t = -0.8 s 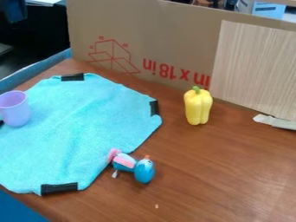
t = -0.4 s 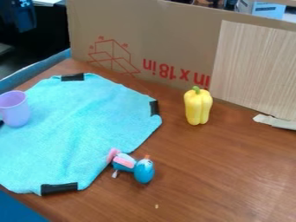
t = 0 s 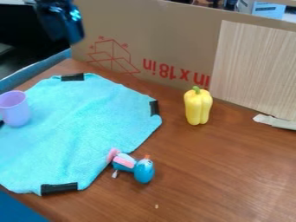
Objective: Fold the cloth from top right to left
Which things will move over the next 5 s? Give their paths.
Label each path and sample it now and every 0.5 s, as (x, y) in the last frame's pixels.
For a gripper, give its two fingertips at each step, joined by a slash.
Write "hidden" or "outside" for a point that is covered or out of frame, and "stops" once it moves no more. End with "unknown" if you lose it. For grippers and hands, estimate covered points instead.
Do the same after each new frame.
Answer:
turquoise cloth with black tape: (71, 131) (71, 131) (71, 131) (71, 131) (71, 131) (71, 131) (71, 131) (70, 131) (69, 131) (67, 132) (59, 131)
black robot gripper: (55, 40)/(77, 43) (86, 55)/(112, 59) (117, 71)/(147, 76) (130, 87)/(161, 89) (129, 99)/(160, 98) (125, 106)/(154, 105) (131, 109)/(160, 107) (137, 111)/(158, 109) (140, 111)/(150, 111) (140, 107)/(146, 108) (112, 86)/(119, 85)

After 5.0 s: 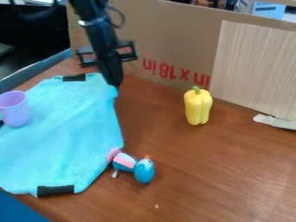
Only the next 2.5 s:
turquoise cloth with black tape: (59, 131) (50, 124) (41, 118) (33, 113) (30, 115) (27, 116)
black robot gripper: (112, 86)/(119, 85) (76, 79)/(84, 76) (40, 72)/(49, 67) (11, 66)/(21, 59) outside outside

